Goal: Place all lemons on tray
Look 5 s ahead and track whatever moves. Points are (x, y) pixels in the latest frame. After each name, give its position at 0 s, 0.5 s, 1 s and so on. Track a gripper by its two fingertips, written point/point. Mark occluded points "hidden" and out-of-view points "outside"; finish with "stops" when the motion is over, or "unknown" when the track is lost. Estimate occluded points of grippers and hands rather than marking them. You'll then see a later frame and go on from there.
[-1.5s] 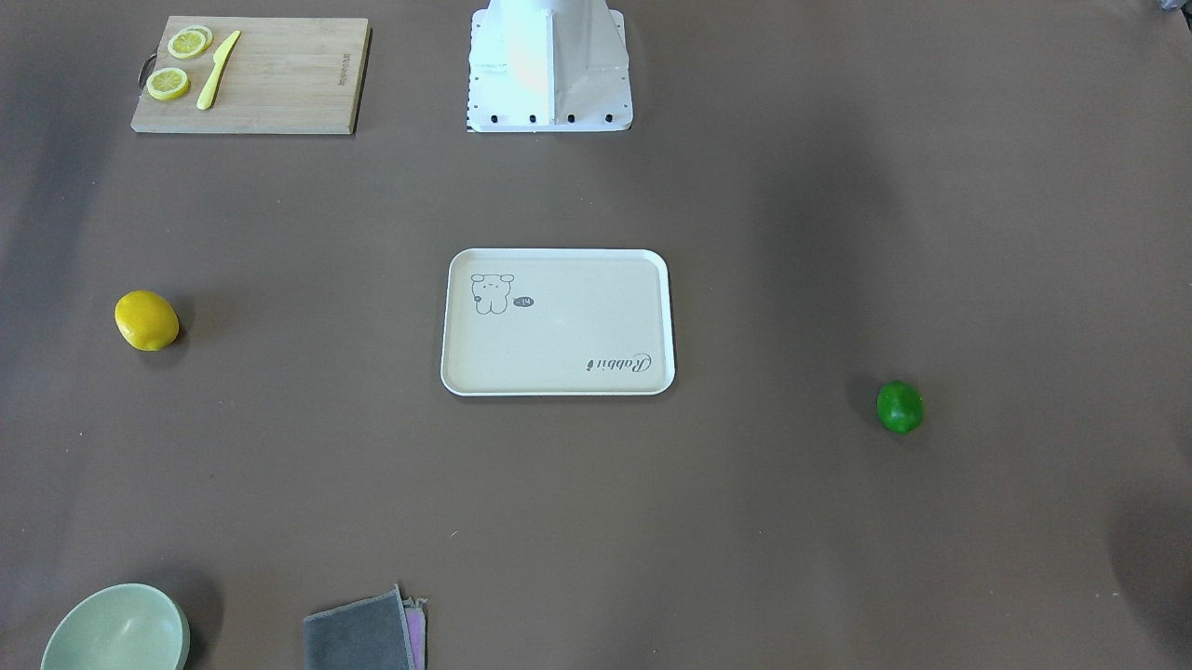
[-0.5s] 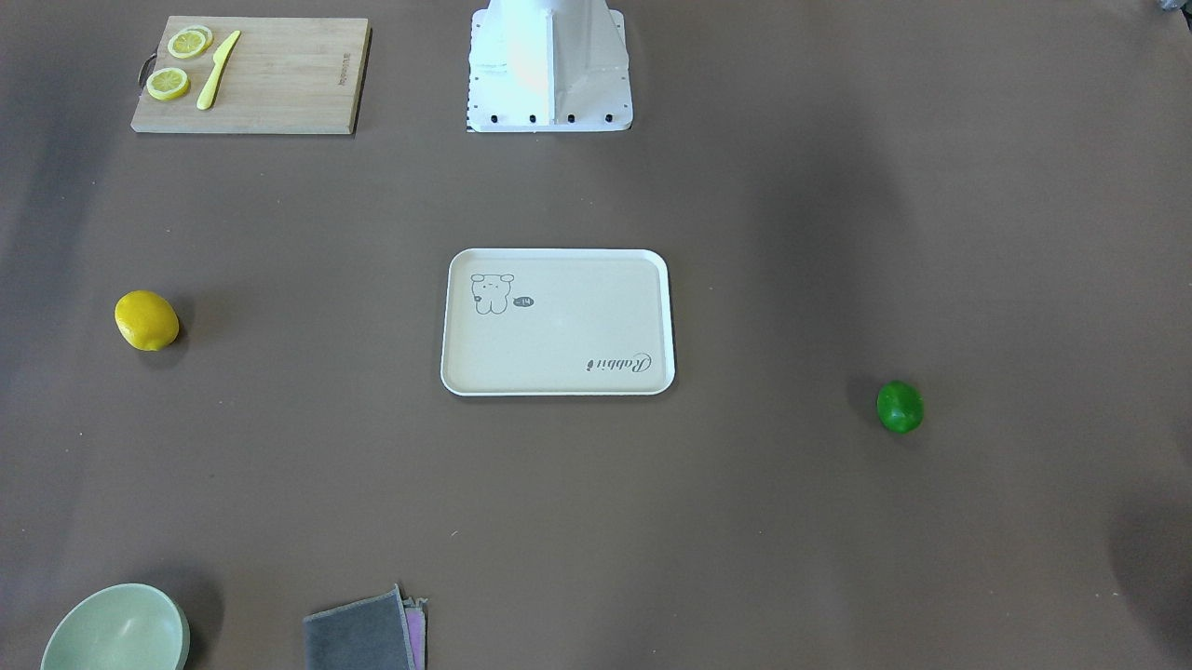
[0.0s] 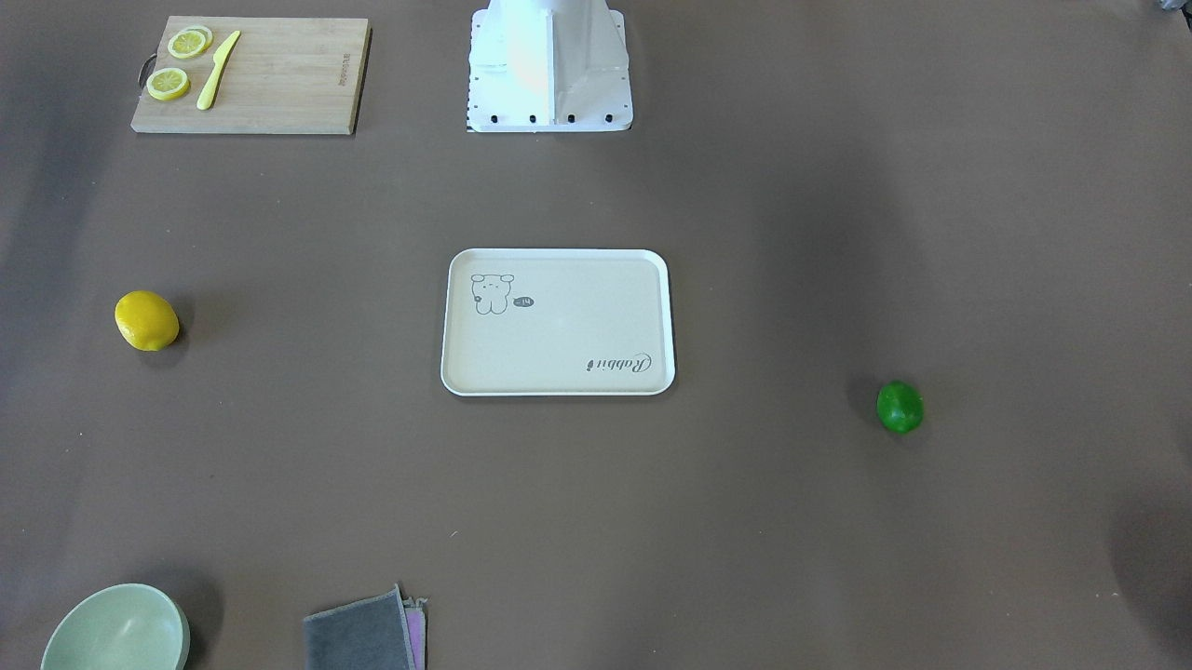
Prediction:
green lime: (900, 406) (900, 406) (900, 406) (900, 406) (900, 406) (898, 405) (860, 399) (786, 378) (702, 350) (630, 327) (604, 323)
robot's left gripper: outside outside/(1164, 276) (1093, 352)/(1018, 317) (989, 399)/(922, 370) (946, 413)/(883, 388) (931, 418)/(880, 397) (906, 417)/(873, 403) (798, 382)/(767, 371) (679, 344)/(649, 333) (653, 332)/(623, 320) (650, 319)/(597, 296)
robot's right gripper: outside outside outside (7, 274)/outside (14, 277)/outside (14, 279)/outside (14, 279)/outside (21, 278)/outside (25, 278)/outside (27, 278)/outside (38, 276)/outside

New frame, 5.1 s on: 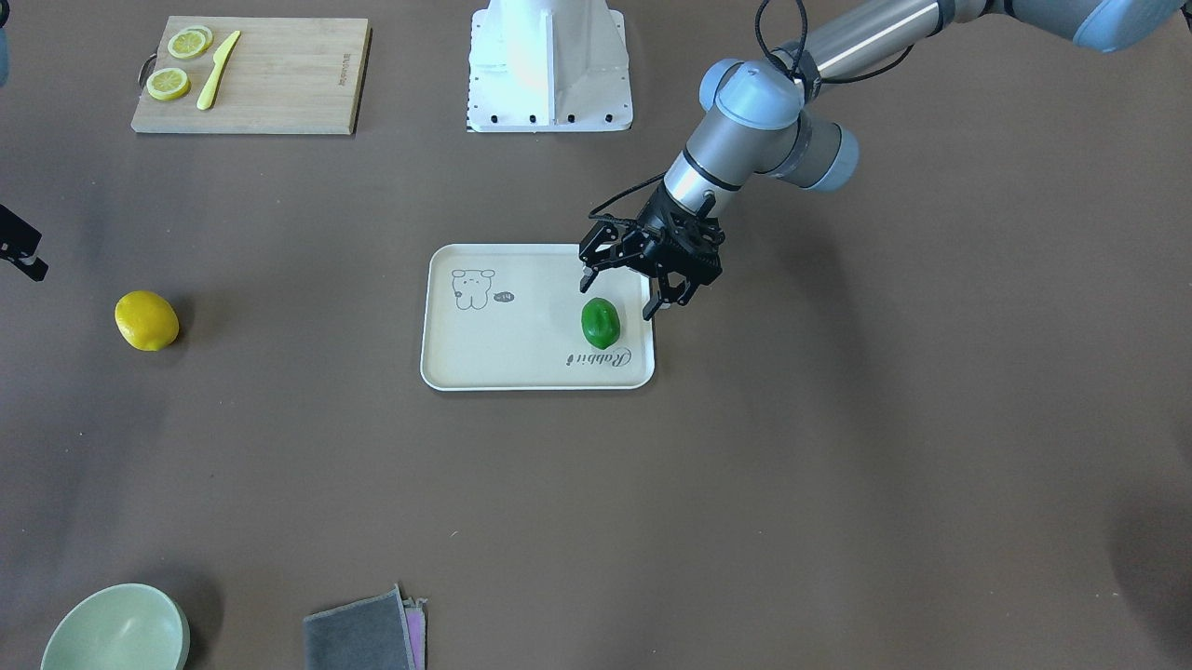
green lime: (600, 322) (613, 321) (627, 320) stops
yellow lemon: (147, 320) (147, 320) (147, 320) (147, 320) (147, 320) (192, 316) (268, 308) (340, 302) (395, 308) (449, 313) (497, 318)
robot's left gripper: (655, 318)/(598, 292) (750, 332)/(691, 302) (784, 338)/(725, 308) (784, 339)/(724, 308) (783, 338)/(723, 308) (784, 338)/(724, 308) (781, 338)/(721, 307) (782, 338)/(722, 307) (783, 337)/(723, 307) (782, 337)/(723, 306) (825, 347)/(763, 315)
robot's right gripper: (41, 275)/outside (95, 289)/(13, 299) (154, 299)/(71, 320) (159, 293)/(83, 322) (170, 298)/(98, 326) (173, 313)/(123, 333) (227, 314)/(176, 329) (386, 299)/(340, 300) (509, 317)/(465, 310) (519, 316)/(454, 305) (386, 300)/(309, 299)

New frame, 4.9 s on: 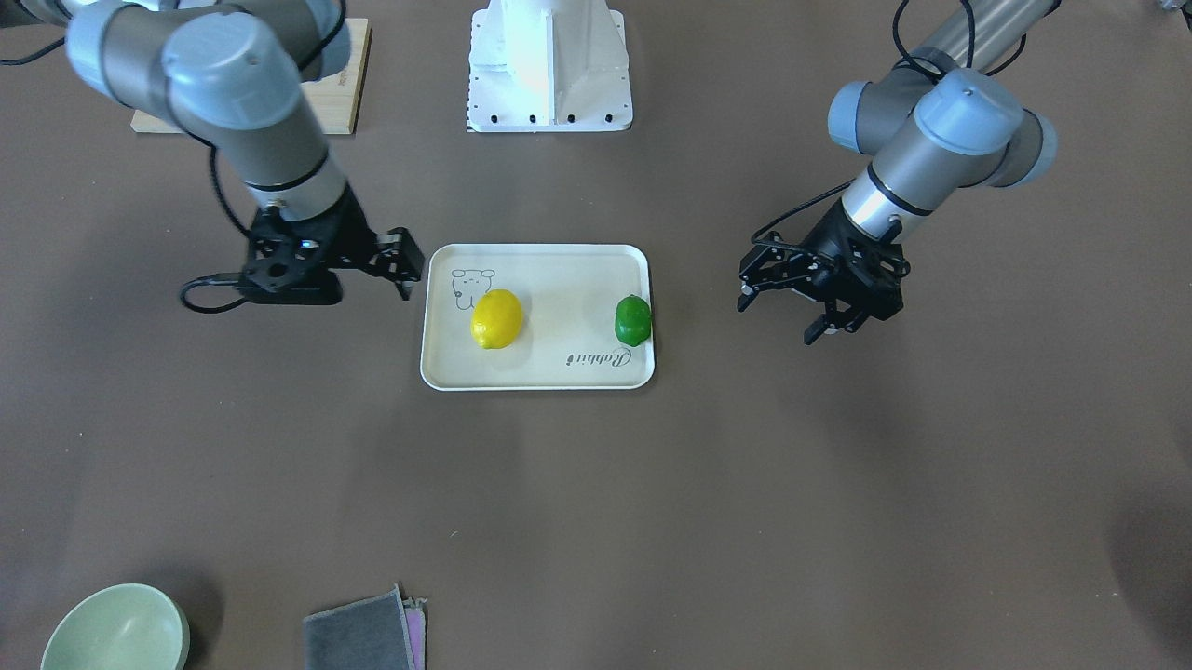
robot's left gripper: (813, 344)/(752, 313) (970, 377)/(897, 340) outside/(1156, 325) outside outside outside outside stops
robot's right gripper: (408, 300)/(333, 297) (163, 294)/(76, 306) outside outside outside outside outside outside outside outside outside

